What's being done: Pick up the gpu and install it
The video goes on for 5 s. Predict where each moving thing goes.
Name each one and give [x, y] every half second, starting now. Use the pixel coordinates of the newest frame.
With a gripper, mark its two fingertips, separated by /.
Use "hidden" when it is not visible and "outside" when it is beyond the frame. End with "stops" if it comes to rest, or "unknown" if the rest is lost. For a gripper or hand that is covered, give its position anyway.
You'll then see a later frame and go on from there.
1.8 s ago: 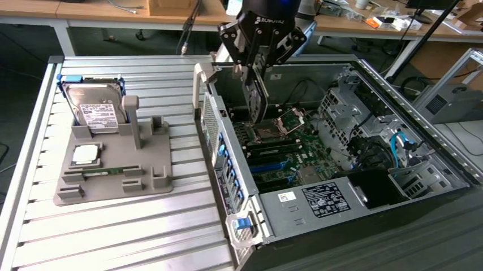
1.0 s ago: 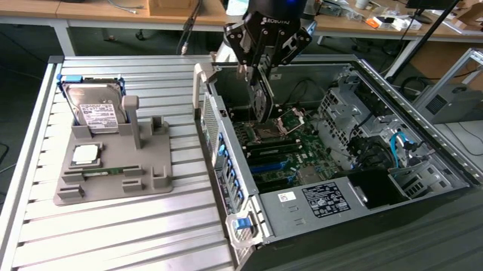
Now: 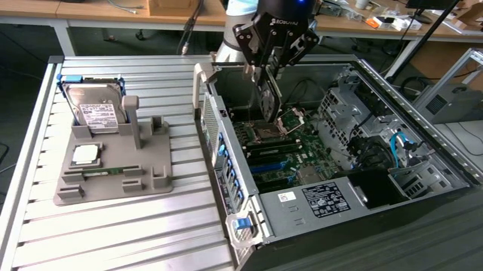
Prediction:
graphics card with black fan: [268, 89] [271, 89] [274, 90] [276, 90] [280, 92] [284, 93] [289, 94] [294, 96] [299, 97] [303, 98] [307, 100]
black two-finger gripper: [262, 74]/[274, 75] [265, 74]/[277, 75] [268, 75]/[280, 76] [271, 76]/[283, 77] [275, 77]/[287, 78] [279, 78]/[291, 79] [285, 80]/[297, 81] [290, 82]/[302, 83] [295, 84]/[306, 84] [299, 85]/[311, 86] [303, 87]/[315, 88]

